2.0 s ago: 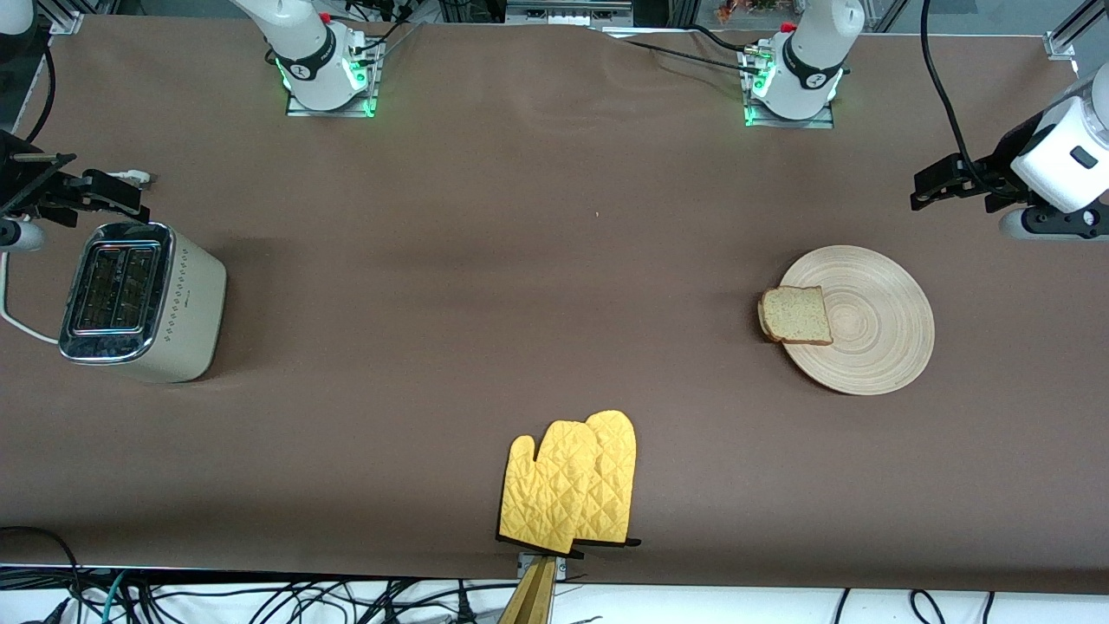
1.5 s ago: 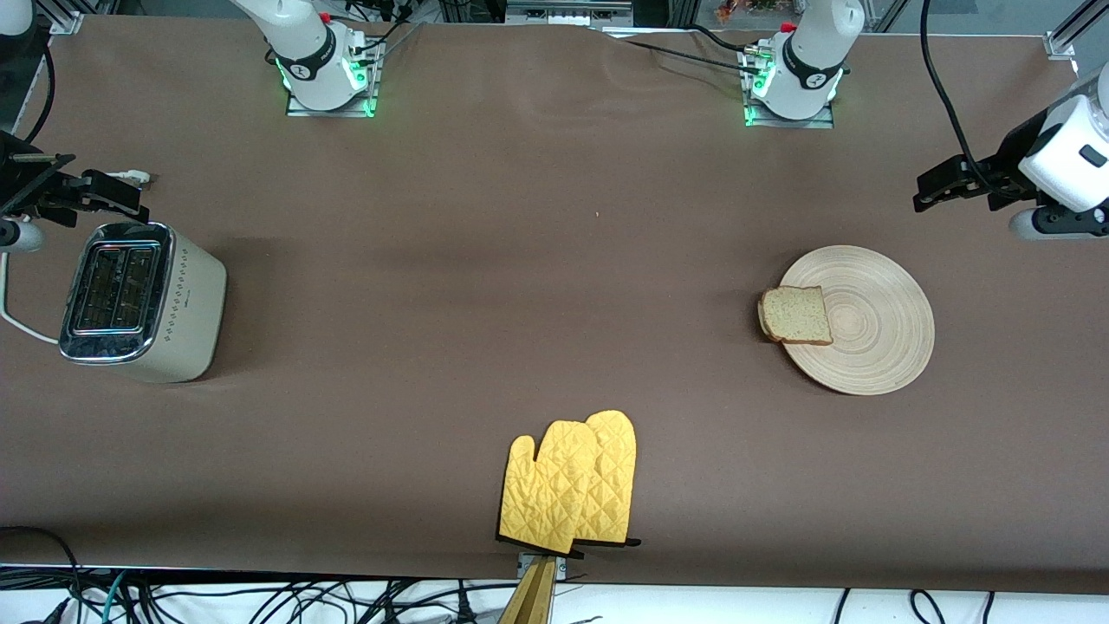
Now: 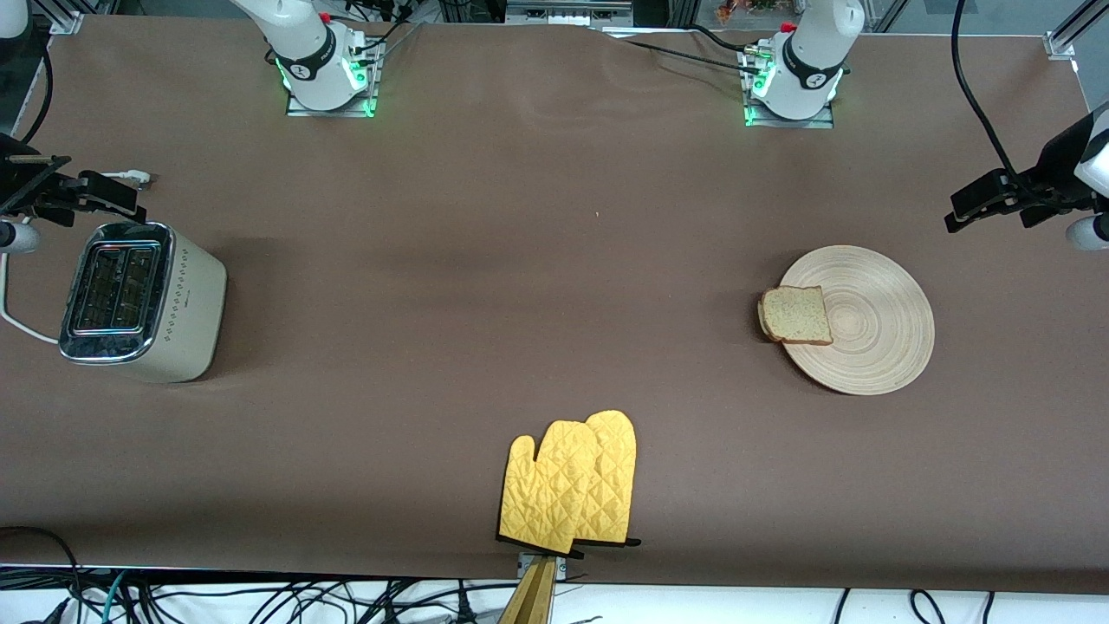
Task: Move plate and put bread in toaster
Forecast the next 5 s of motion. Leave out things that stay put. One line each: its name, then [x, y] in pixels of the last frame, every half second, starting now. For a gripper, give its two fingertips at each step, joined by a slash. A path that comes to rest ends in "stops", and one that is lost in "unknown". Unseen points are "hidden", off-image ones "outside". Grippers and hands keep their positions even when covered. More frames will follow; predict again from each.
robot's left gripper: [950, 225]/[1019, 220] [948, 225]/[1018, 220] [947, 236]/[1017, 232] [958, 236]/[1027, 230] [964, 222]/[1032, 214] [969, 228]/[1039, 220] [967, 228]/[1038, 220] [973, 224]/[1043, 214] [956, 235]/[1022, 225] [987, 257]/[1042, 255] [965, 278]/[996, 288]

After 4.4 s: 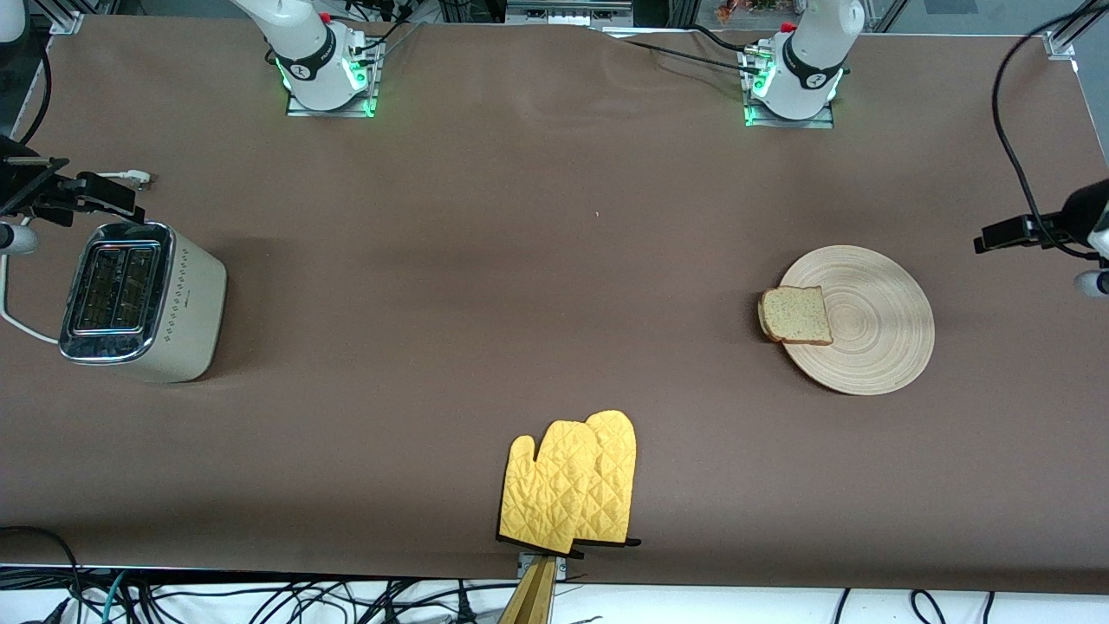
round wooden plate: [856, 319] [856, 319] [856, 319] [856, 319] [856, 319] [844, 319] [795, 314] [746, 320] [628, 322] [524, 316] [480, 299]
slice of bread: [795, 315] [795, 315] [795, 315] [795, 315] [795, 315] [782, 312] [731, 301] [680, 304] [566, 305] [464, 303] [422, 292]
robot's left gripper: [978, 247]/[1039, 242] [976, 277]/[1011, 288] [933, 279]/[957, 289] [911, 286]/[927, 295] [893, 290]/[903, 296] [884, 293]/[886, 295] [839, 294]/[840, 296] [794, 297]/[794, 299] [679, 301]/[680, 302] [576, 293]/[577, 295] [520, 272]/[523, 273]
robot's right gripper: [74, 220]/[139, 218] [74, 220]/[139, 218] [74, 220]/[139, 218] [74, 221]/[139, 218] [74, 221]/[139, 218] [74, 221]/[139, 218] [74, 220]/[139, 218] [73, 220]/[138, 218] [52, 224]/[113, 227] [82, 239]/[139, 242] [138, 265]/[194, 264]

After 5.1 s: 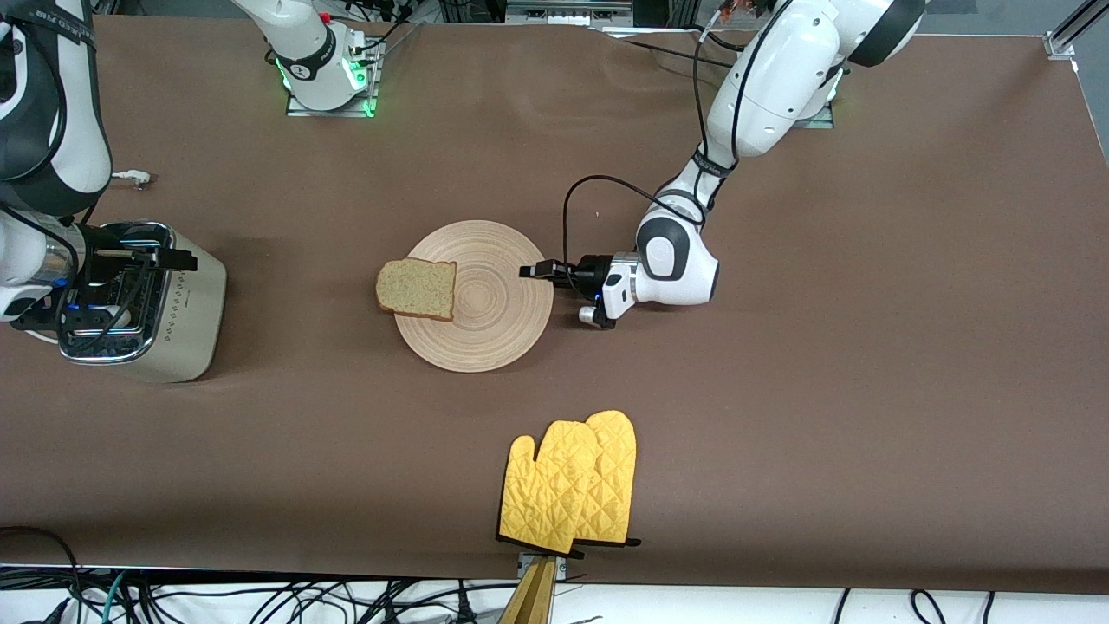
slice of bread: [416, 289] [417, 290] [432, 299] [432, 303] [432, 303] [432, 303] [432, 303] [401, 302] [308, 298] [172, 276] [125, 275]
robot's left gripper: [519, 271]/[522, 273] [520, 272]/[522, 273] [532, 281]/[535, 282] [530, 282]/[546, 287] [617, 293]/[642, 303] [730, 273]/[766, 296] [843, 256]/[892, 283] [956, 188]/[1020, 216] [951, 162]/[1025, 169] [939, 194]/[1009, 188] [941, 204]/[1012, 197]
robot's right gripper: [138, 265]/[193, 264] [164, 268]/[216, 266] [202, 277]/[250, 274] [205, 280]/[253, 275] [265, 299]/[306, 295] [360, 315]/[396, 315] [392, 298]/[413, 295] [399, 301]/[404, 301] [295, 298]/[298, 297] [134, 265]/[138, 264] [35, 258]/[41, 258]

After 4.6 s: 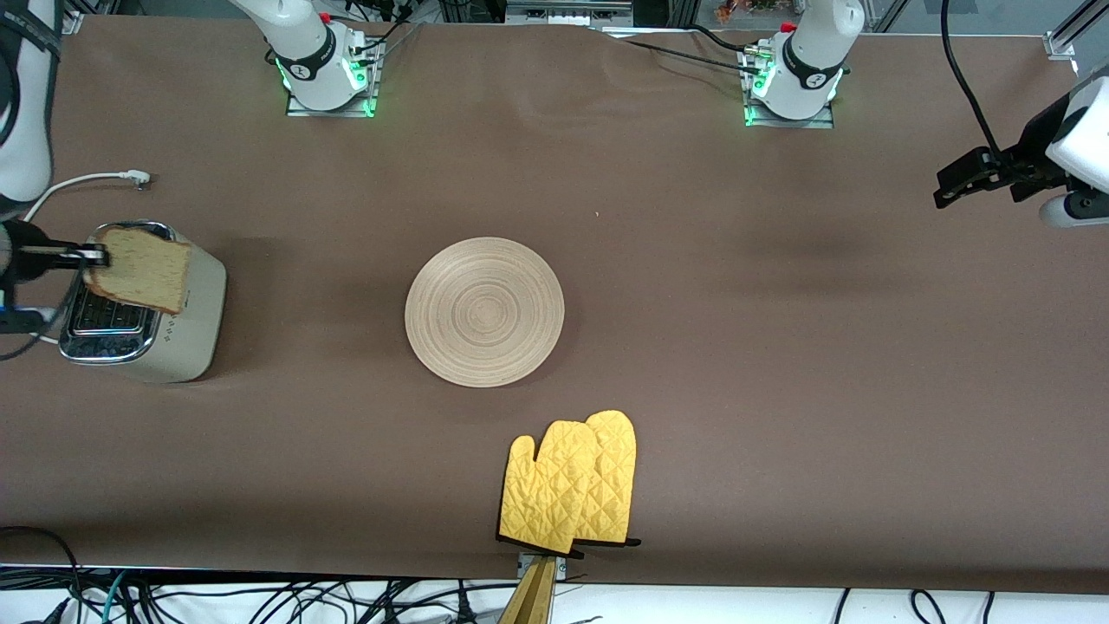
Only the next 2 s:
slice of bread: [139, 270] [121, 277] [104, 283] [110, 289] [128, 288]
robot's right gripper: [100, 260]/[105, 260] [38, 264]/[44, 264] [62, 278]/[68, 278] [56, 289]/[83, 289] [30, 301]/[99, 285]

